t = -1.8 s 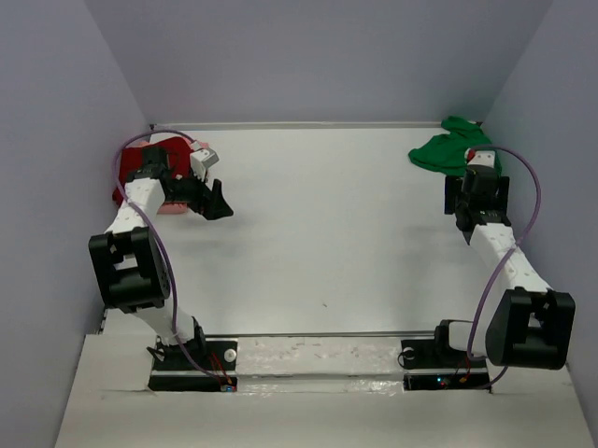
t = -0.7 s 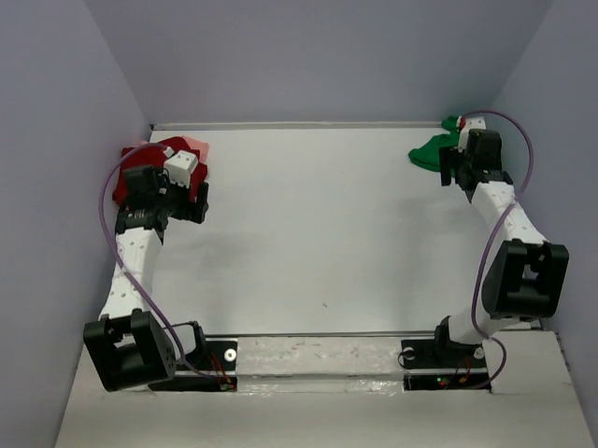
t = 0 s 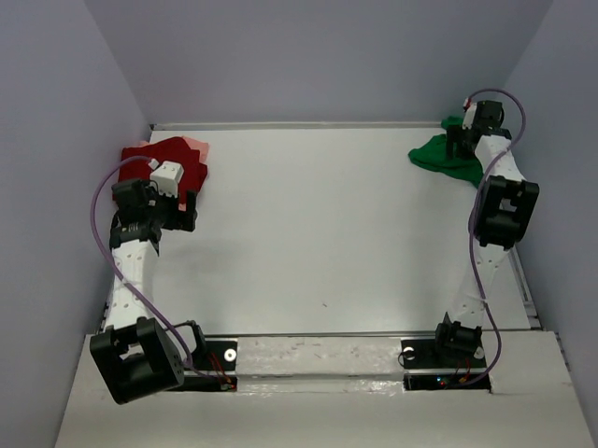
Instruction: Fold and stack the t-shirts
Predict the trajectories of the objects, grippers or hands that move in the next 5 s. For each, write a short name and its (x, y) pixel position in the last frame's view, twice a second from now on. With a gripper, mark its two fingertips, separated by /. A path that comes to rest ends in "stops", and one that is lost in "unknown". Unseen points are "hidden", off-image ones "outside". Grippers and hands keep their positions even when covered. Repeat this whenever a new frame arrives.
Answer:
green t-shirt: (455, 152) (455, 153) (452, 157) (434, 165) (390, 189) (362, 216) (360, 219) (358, 222) (362, 221) stops
robot's left gripper: (165, 207)/(196, 213) (160, 207)/(191, 213) (159, 207)/(190, 213) (162, 207)/(192, 212) (163, 204)/(194, 210) (163, 204)/(194, 211) (169, 206)/(198, 213) (170, 207)/(199, 214) (194, 205)/(219, 215) (260, 164)/(275, 177) (326, 176)/(338, 190)
robot's right gripper: (449, 158)/(473, 157) (441, 170)/(463, 171) (452, 168)/(452, 168) (422, 173)/(422, 173) (419, 130)/(419, 130) (401, 156)/(425, 140) (395, 199)/(413, 190) (393, 223)/(399, 221) (407, 219)/(407, 219) (412, 227)/(412, 227) (412, 225)/(412, 225)

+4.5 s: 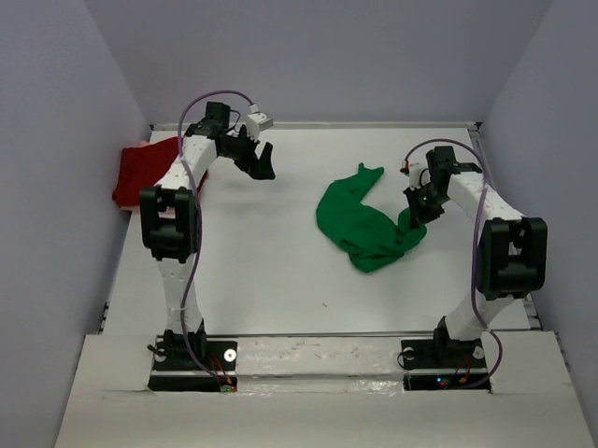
green t-shirt: (365, 224) (365, 224) (365, 224) (365, 224) (365, 224) (365, 224) (367, 227) (370, 217) (342, 183) (323, 158) (316, 170)
robot's left gripper: (261, 164)/(276, 177) (326, 176)/(338, 190) (346, 177)/(356, 189) (353, 180)/(366, 195) (343, 161)/(359, 175) (362, 176)/(373, 189) (371, 188)/(371, 188) (343, 148)/(343, 148) (247, 130)/(247, 130) (215, 117)/(215, 117) (201, 146)/(201, 146)
robot's right gripper: (412, 227)/(412, 227) (412, 225)/(412, 225) (413, 226)/(413, 226) (414, 224)/(414, 224) (412, 226)/(412, 226) (411, 226)/(411, 226) (411, 228)/(411, 228) (418, 227)/(418, 227) (423, 169)/(423, 169) (420, 136)/(420, 136) (435, 135)/(435, 135)

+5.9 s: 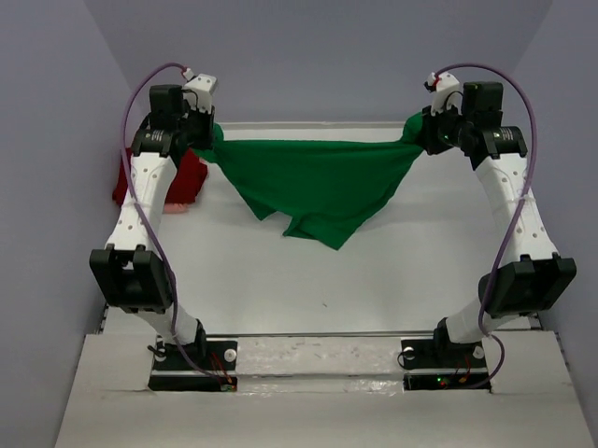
green t-shirt: (315, 181) (323, 222) (329, 261) (329, 261) (329, 261) (329, 261) (329, 261) (329, 254) (348, 211) stops
robot's left gripper: (212, 135)/(212, 135) (217, 166)/(217, 166) (210, 234)/(230, 258) (222, 209)/(243, 226) (218, 205)/(241, 222) (213, 207)/(237, 225) (211, 206)/(236, 224) (210, 207)/(235, 224) (206, 206)/(232, 223) (221, 214)/(241, 224) (257, 217)/(269, 224)
robot's right gripper: (421, 139)/(421, 139) (424, 149)/(424, 149) (411, 237)/(435, 219) (400, 212)/(407, 209) (390, 224)/(398, 220) (385, 231)/(393, 227) (381, 237)/(388, 234) (383, 223)/(383, 223) (393, 166)/(393, 166) (392, 175)/(392, 175) (392, 180)/(392, 180)

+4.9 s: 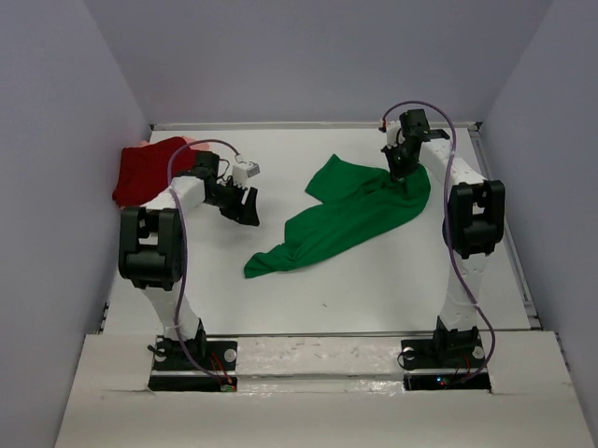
green t-shirt: (348, 213) (348, 213) (348, 213) (348, 213) (338, 208) (325, 198) (319, 182) (329, 180) (342, 191) (337, 201) (329, 209)
robot's left gripper: (248, 217)/(260, 223) (272, 216)/(282, 224) (286, 213)/(296, 221) (303, 218)/(304, 219) (294, 215)/(294, 215) (275, 154)/(275, 154) (265, 141)/(265, 141) (249, 139)/(249, 139) (243, 161)/(243, 161) (270, 209)/(270, 209) (267, 215)/(275, 243)
robot's right gripper: (392, 180)/(392, 180) (392, 181)/(392, 181) (392, 184)/(392, 184) (392, 186)/(392, 186) (393, 186)/(393, 186) (398, 176)/(398, 176) (407, 156)/(407, 156) (415, 148)/(415, 148) (416, 141)/(416, 141) (416, 142)/(416, 142) (414, 147)/(414, 147)

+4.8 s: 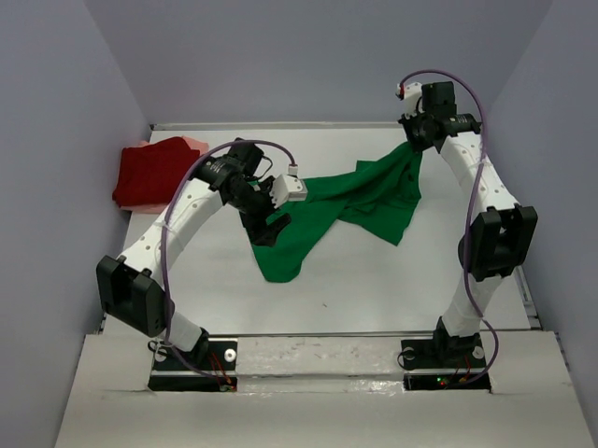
green t-shirt: (330, 209) (328, 210) (327, 210) (327, 210) (326, 210) (325, 210) (325, 203) (326, 189) (326, 186) (327, 178) (377, 172)
robot's left gripper: (267, 220)/(275, 245) (254, 181)/(269, 199) (247, 167)/(256, 173) (244, 174)/(253, 179) (242, 181)/(249, 185) (244, 186)/(244, 186) (234, 167)/(234, 167) (237, 130)/(237, 130) (229, 130)/(229, 130) (208, 115)/(208, 115) (183, 70)/(183, 70)
robot's right gripper: (416, 143)/(416, 143) (414, 149)/(414, 149) (414, 153)/(414, 153) (414, 155)/(414, 155) (415, 156)/(415, 156) (415, 158)/(415, 158) (416, 156)/(416, 156) (421, 145)/(421, 145) (433, 153)/(433, 153) (452, 130)/(452, 130) (450, 91)/(450, 91)

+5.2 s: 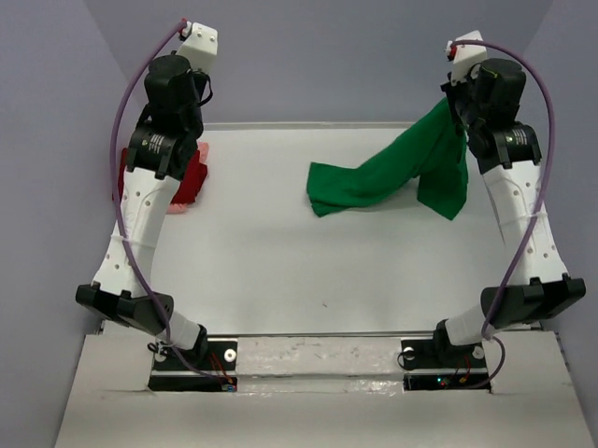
green t-shirt: (405, 170) (434, 200) (420, 207) (417, 211) (416, 214) (417, 215) (417, 215) (419, 215) (423, 220) (360, 214) (352, 218)
robot's left gripper: (173, 79)/(173, 79) (193, 123)/(213, 131) (251, 143)/(272, 157) (328, 143)/(341, 156) (349, 159)/(363, 170) (357, 174)/(372, 183) (355, 192)/(366, 200) (364, 201)/(368, 204) (367, 212)/(367, 212) (302, 214)/(302, 214) (276, 221)/(282, 226)
robot's right gripper: (463, 93)/(463, 93) (465, 128)/(465, 128) (451, 141)/(451, 141) (437, 168)/(437, 168) (420, 196)/(420, 196) (423, 202)/(423, 202) (426, 207)/(426, 207) (427, 209)/(427, 209) (429, 211)/(429, 211) (423, 213)/(423, 213) (421, 213)/(421, 213)

